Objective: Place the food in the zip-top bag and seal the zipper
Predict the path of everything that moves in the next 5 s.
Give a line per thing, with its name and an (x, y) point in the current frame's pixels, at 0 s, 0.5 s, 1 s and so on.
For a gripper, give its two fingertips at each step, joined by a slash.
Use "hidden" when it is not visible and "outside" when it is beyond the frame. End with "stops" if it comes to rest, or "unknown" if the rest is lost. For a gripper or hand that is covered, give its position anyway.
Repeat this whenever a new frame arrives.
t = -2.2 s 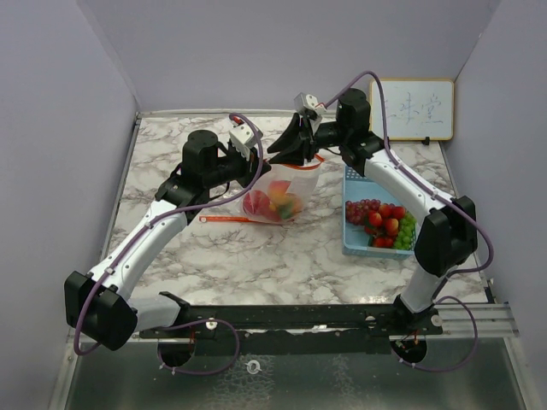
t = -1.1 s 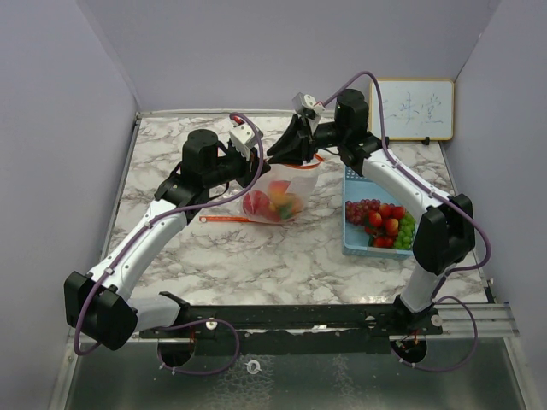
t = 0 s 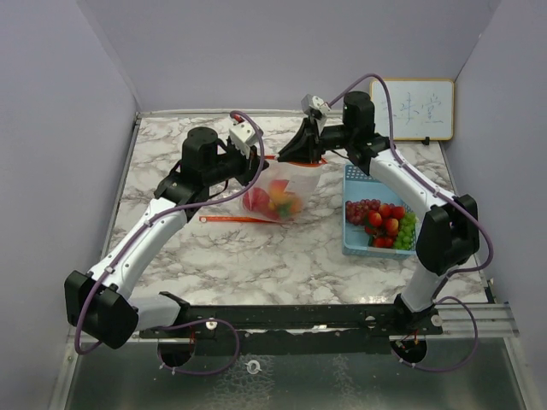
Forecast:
zip-top bag with peach-colored fruit: (279, 190) (266, 179) (245, 159) (206, 162) (170, 181) stops
robot's left gripper: (268, 163)/(268, 163) (244, 145)/(244, 145) (222, 127)/(222, 127) (163, 126)/(163, 126) (144, 155)/(177, 141) (157, 146)/(190, 136) (171, 140)/(185, 136) (176, 139)/(196, 134) (177, 140)/(201, 134) (175, 139)/(199, 132) (184, 139)/(201, 135)
robot's right gripper: (279, 157)/(278, 155) (299, 155)/(300, 152) (310, 145)/(315, 137) (281, 141)/(292, 130) (253, 207)/(262, 189) (255, 219)/(264, 199) (259, 198)/(260, 197) (245, 192)/(258, 179) (246, 218)/(256, 194) (246, 213)/(250, 203) (251, 203)/(252, 202)

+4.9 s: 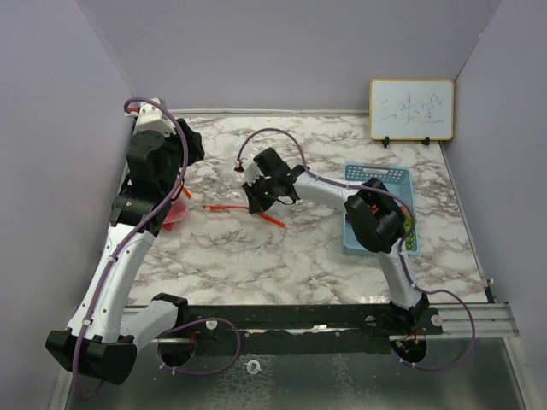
clear bag with orange zipper: (247, 182) (267, 156) (256, 158) (253, 164) (255, 170) (258, 175) (266, 181) (268, 174) (251, 182) stops
robot's left gripper: (180, 138)/(198, 134) (214, 146)/(231, 144) (235, 140)/(246, 139) (239, 136)/(247, 136) (247, 136)/(247, 136) (249, 138)/(253, 137) (259, 134)/(260, 134) (257, 140)/(257, 140) (251, 150)/(251, 150) stops
robot's right gripper: (250, 211)/(251, 210) (262, 154)/(263, 155) (259, 154)/(259, 154) (259, 156)/(258, 156) (258, 160)/(258, 160) (257, 162)/(257, 162) (254, 166)/(254, 166) (263, 168)/(264, 169) (266, 139)/(269, 138) (253, 159)/(260, 157) (256, 167)/(264, 166)

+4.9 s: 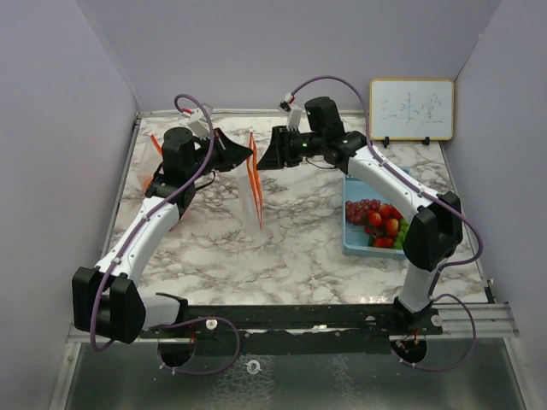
clear bag with orange zipper: (252, 184) (251, 184) (253, 183) (258, 179) (265, 172) (271, 152) (270, 147) (267, 148) (264, 163) (267, 172) (268, 174)
robot's left gripper: (252, 150)/(252, 150) (252, 150)/(252, 150) (253, 150)/(253, 150) (234, 150)/(234, 150) (240, 145)/(242, 145) (250, 143)/(259, 138) (260, 158)/(267, 152) (260, 157)/(260, 157) (239, 165)/(239, 165) (261, 174)/(261, 174) (269, 173)/(269, 173)
robot's right gripper: (257, 168)/(264, 166) (254, 168)/(262, 167) (253, 167)/(255, 166) (277, 157)/(278, 156) (278, 141)/(280, 140) (269, 134)/(270, 133) (263, 130)/(264, 130) (271, 132)/(273, 132) (297, 152)/(298, 152) (295, 160)/(310, 157) (336, 160)/(369, 160)

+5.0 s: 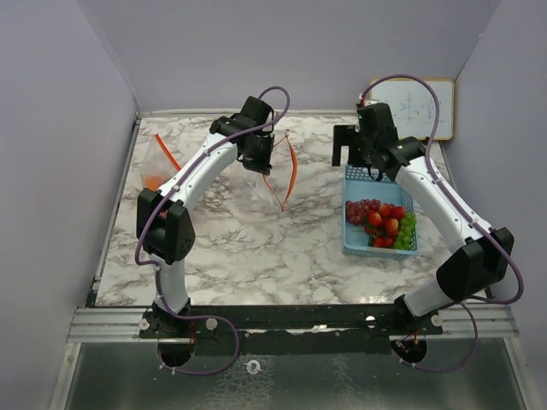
clear bag with orange zipper: (268, 174) (271, 174) (273, 174) (272, 179) (273, 182) (276, 178) (289, 171) (303, 160) (308, 156) (312, 157) (306, 166)
red lychee bunch with leaves: (385, 225) (385, 225) (385, 225) (383, 226) (380, 210) (372, 158) (336, 139) (315, 142) (327, 147) (338, 139) (315, 121)
green grape bunch: (403, 232) (403, 232) (403, 232) (403, 232) (400, 232) (391, 232) stops
robot's left gripper: (269, 173)/(269, 173) (273, 174)/(273, 174) (275, 174)/(275, 174) (276, 175)/(276, 175) (274, 181)/(274, 181) (276, 178)/(276, 178) (291, 173)/(291, 173) (299, 160)/(300, 160) (302, 153)/(302, 153) (304, 159)/(305, 159) (304, 166)/(304, 166)
robot's right gripper: (332, 158)/(365, 158) (369, 198)/(403, 205) (367, 239)/(392, 248) (363, 232)/(379, 239) (377, 233)/(379, 234) (380, 165)/(382, 166) (329, 148)/(330, 149) (322, 162)/(323, 162) (347, 174)/(349, 174) (350, 148)/(352, 147) (323, 142)/(324, 141)

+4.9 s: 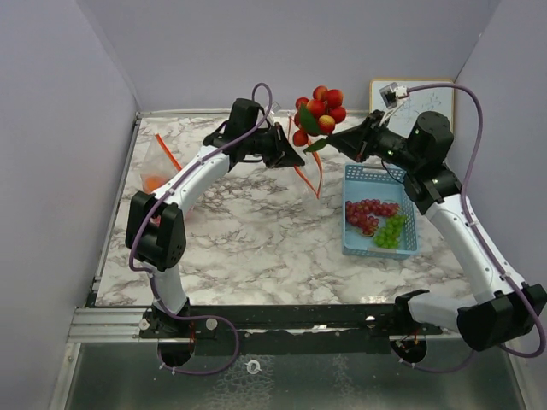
clear bag with orange zipper: (306, 166) (303, 170) (306, 170) (308, 171) (308, 169) (309, 183) (308, 191) (305, 168) (298, 181) (300, 178) (300, 177)
red lychee bunch with leaves: (319, 116) (291, 161) (305, 168) (323, 160) (314, 166) (304, 196) (301, 213) (303, 183) (292, 197) stops
robot's left gripper: (304, 163)/(304, 163) (302, 174)/(303, 174) (300, 177)/(300, 177) (300, 175)/(300, 175) (306, 166)/(306, 166) (310, 176)/(310, 176) (310, 177)/(310, 177) (297, 167)/(297, 167) (272, 179)/(272, 179) (284, 171)/(284, 171) (289, 171)/(289, 171)
robot's right gripper: (328, 137)/(329, 136) (311, 175)/(311, 174) (322, 184)/(323, 184) (331, 177)/(333, 176) (322, 184)/(324, 183) (313, 159)/(337, 149) (333, 172)/(353, 169) (337, 158)/(339, 157) (330, 160)/(345, 158) (357, 175)/(386, 178) (366, 209)/(395, 213)

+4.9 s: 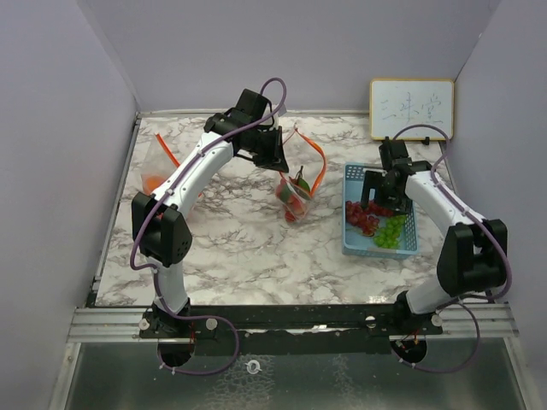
red grape bunch: (379, 208) (377, 200) (378, 197) (379, 197) (381, 198) (385, 201) (387, 205) (383, 202) (383, 202) (380, 196) (333, 151)
robot's left gripper: (288, 170)/(289, 170) (289, 173)/(290, 173) (290, 174)/(290, 174) (291, 175)/(291, 175) stops
robot's right gripper: (366, 208)/(394, 213) (368, 208)/(391, 210) (384, 190)/(386, 190) (364, 181)/(392, 180) (364, 191)/(389, 183) (365, 193)/(384, 188) (376, 192)/(380, 191) (372, 183)/(394, 181) (367, 203)/(390, 197) (377, 195)/(380, 195) (343, 141)/(346, 141)

